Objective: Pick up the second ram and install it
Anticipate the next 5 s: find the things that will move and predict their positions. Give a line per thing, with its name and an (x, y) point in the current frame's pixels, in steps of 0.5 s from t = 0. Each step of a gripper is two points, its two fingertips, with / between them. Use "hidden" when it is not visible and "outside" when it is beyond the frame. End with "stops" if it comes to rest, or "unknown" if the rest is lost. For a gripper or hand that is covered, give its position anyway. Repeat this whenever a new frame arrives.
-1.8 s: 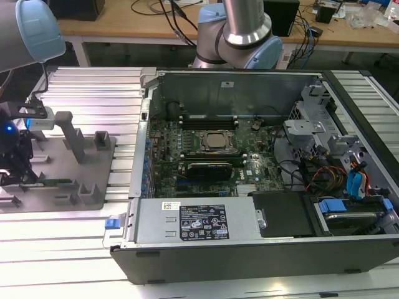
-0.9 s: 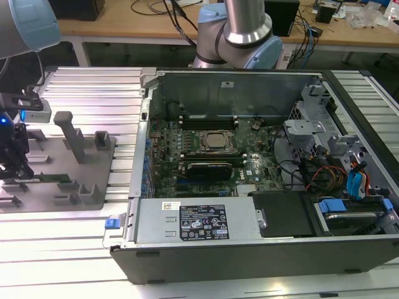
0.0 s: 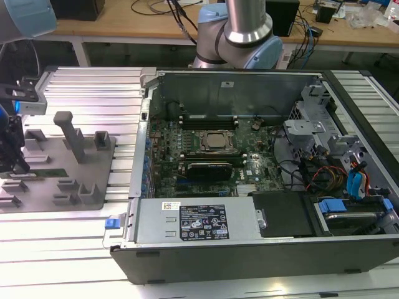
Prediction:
green RAM stick: (36, 174) (33, 169) (30, 164) (27, 158) (24, 148) (21, 139) (18, 128) (15, 113) (13, 104) (12, 100) (17, 100)
gripper: (10, 183)/(10, 183) (7, 179)/(7, 179) (3, 175)/(3, 175) outside outside outside outside outside outside outside outside

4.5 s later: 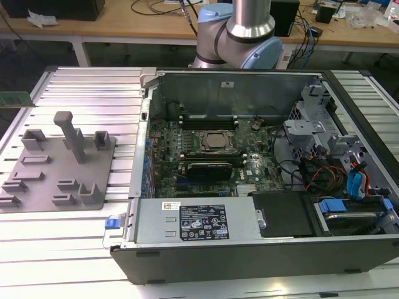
green RAM stick: (12, 100) (17, 100) (22, 100) (26, 100) (30, 100) (35, 100) (44, 100) (55, 100) (69, 100) (83, 100) (98, 100)
gripper: outside outside outside outside (1, 109)/(1, 109) (8, 109)/(8, 109) (23, 109)/(23, 109) (36, 109)/(36, 109) (49, 109)/(49, 109) (64, 109)/(64, 109) (79, 109)/(79, 109)

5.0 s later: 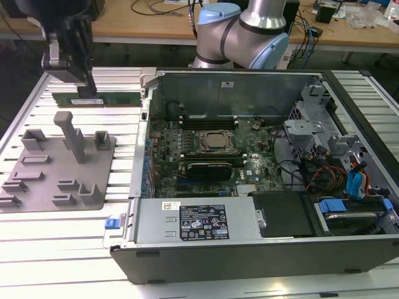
green RAM stick: (98, 100) (112, 100) (133, 100) (151, 100) (167, 101) (178, 104) (189, 107) (200, 110) (210, 113) (213, 115) (216, 116)
gripper: (79, 109)/(79, 109) (95, 110)/(95, 110) (117, 110)/(117, 110) (133, 110)/(133, 110) (156, 110)/(156, 110) (175, 111)/(175, 111) (190, 114)/(190, 114) (194, 118)/(194, 118) (199, 123)/(199, 123) (204, 126)/(204, 126) (206, 127)/(206, 127)

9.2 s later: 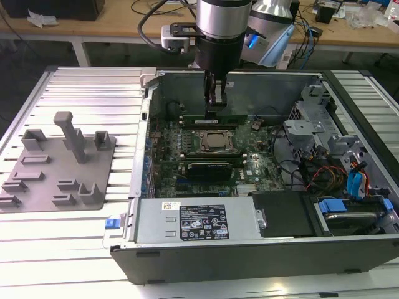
green RAM stick: (214, 120) (214, 121) (214, 122) (214, 124) (214, 125) (214, 128) (213, 131) (213, 133) (213, 136) stops
gripper: (204, 129)/(204, 129) (204, 129)/(204, 129) (204, 130)/(204, 130) (204, 131)/(204, 131) (203, 133)/(203, 133) (203, 136)/(203, 136) (202, 139)/(202, 139) (202, 142)/(202, 142) (202, 144)/(202, 144) stops

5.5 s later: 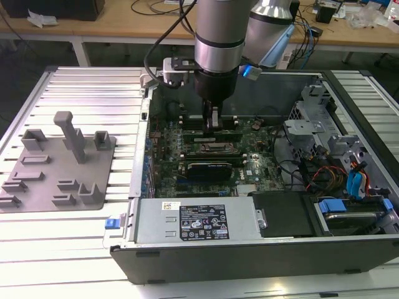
green RAM stick: (213, 138) (212, 139) (212, 140) (212, 142) (212, 144) (212, 144) (212, 145) (212, 145) (213, 147) (213, 149) (214, 150)
gripper: (201, 147)/(201, 147) (201, 147)/(201, 147) (201, 149)/(201, 149) (201, 151)/(201, 151) (201, 152)/(201, 152) (201, 152)/(201, 152) (201, 153)/(201, 153) (201, 153)/(201, 153) (202, 155)/(202, 155) (202, 157)/(202, 157) (203, 158)/(203, 158)

